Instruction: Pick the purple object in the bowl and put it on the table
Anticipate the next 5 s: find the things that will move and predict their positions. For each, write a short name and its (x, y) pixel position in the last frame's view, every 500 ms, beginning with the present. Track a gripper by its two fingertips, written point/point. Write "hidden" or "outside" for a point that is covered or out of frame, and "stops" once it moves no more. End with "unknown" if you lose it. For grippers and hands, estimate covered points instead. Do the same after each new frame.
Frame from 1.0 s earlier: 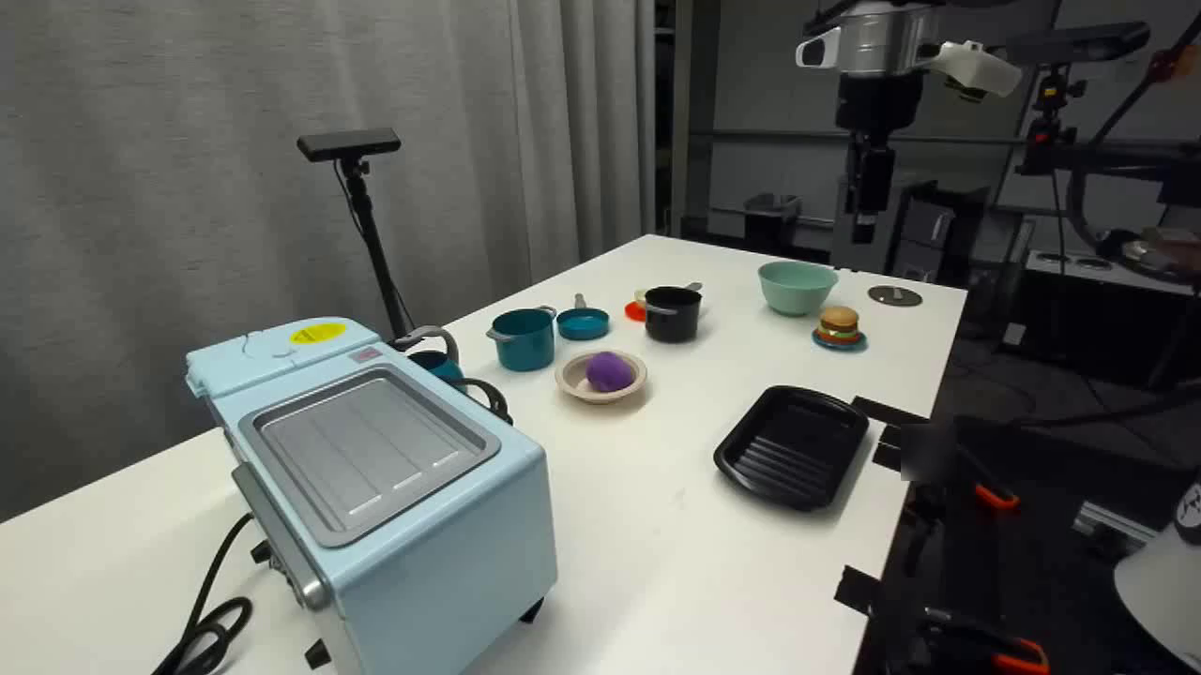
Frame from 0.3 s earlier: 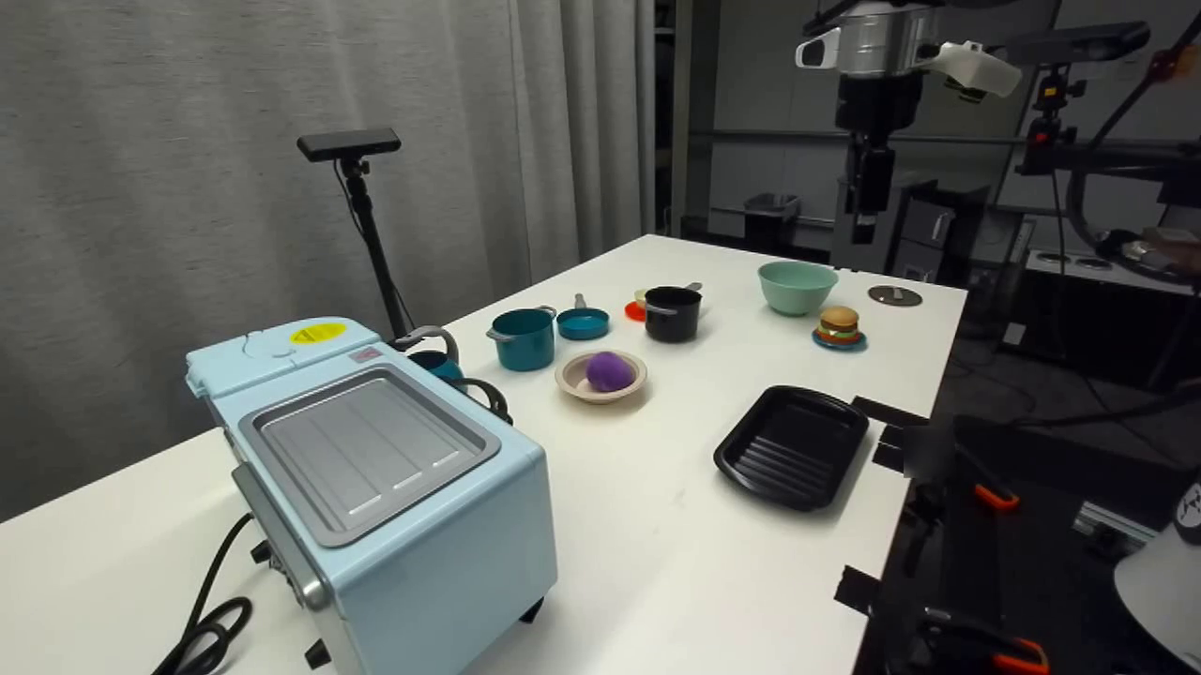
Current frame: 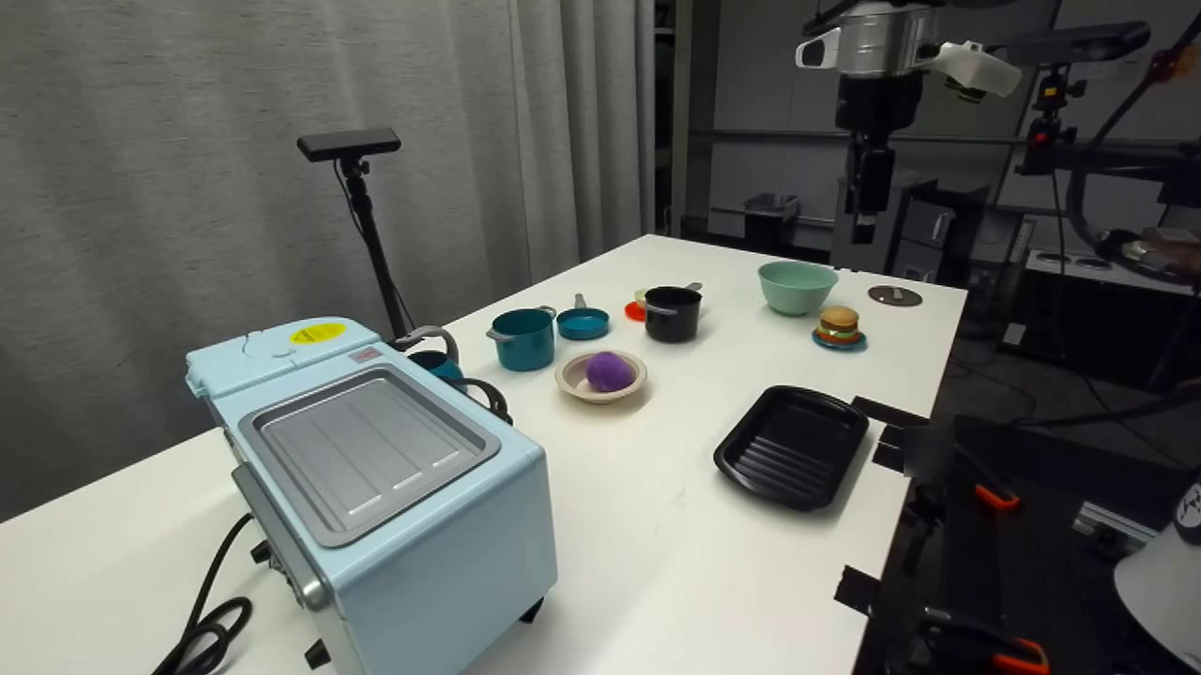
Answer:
purple plush toy: (610, 371) (610, 371) (610, 371) (610, 371) (610, 371) (610, 372) (612, 373) (611, 329) (610, 285) (658, 301) (707, 336)
gripper: (853, 211)/(861, 240) (836, 207)/(841, 235) (742, 202)/(739, 228) (659, 267)/(655, 297) (615, 326)/(607, 358) (597, 345)/(586, 377) (605, 360)/(599, 378) (598, 329)/(595, 336) (607, 283)/(603, 289) (654, 296)/(650, 302) (700, 332)/(697, 339)

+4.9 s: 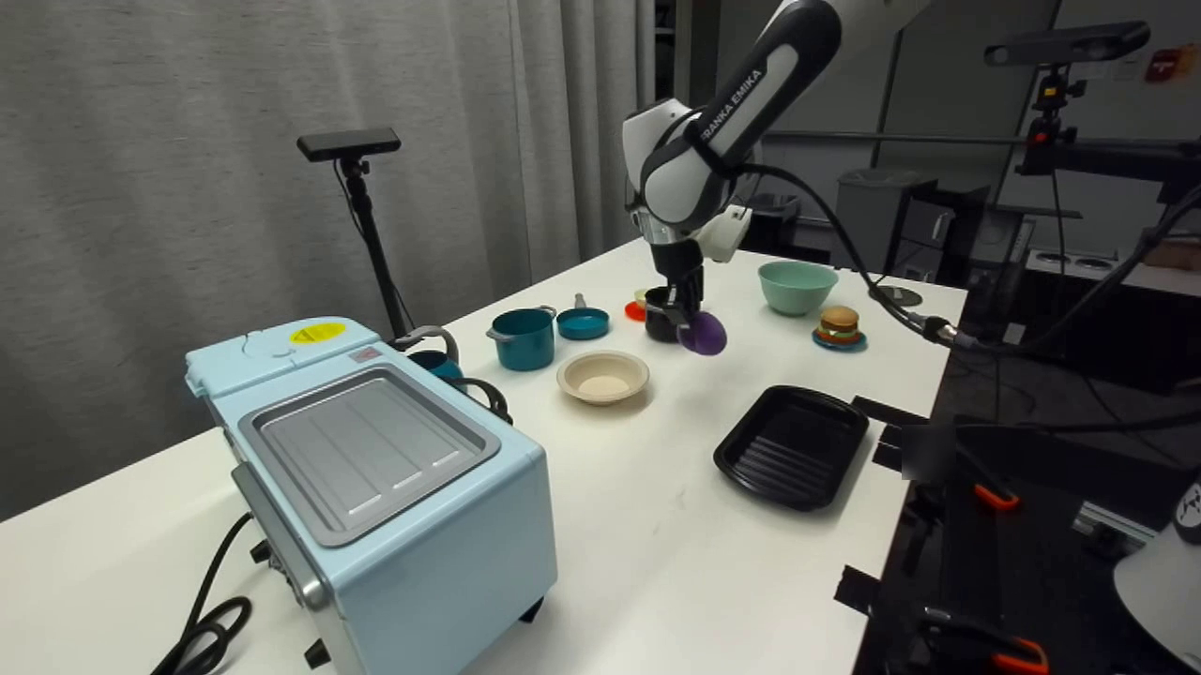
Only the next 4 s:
purple plush toy: (702, 334) (742, 351) (750, 356) (756, 351) (748, 359) stops
gripper: (694, 328)/(691, 334) (735, 347)/(732, 353) (751, 331)/(739, 349) (743, 276)/(720, 302) (741, 245)/(715, 268) stops

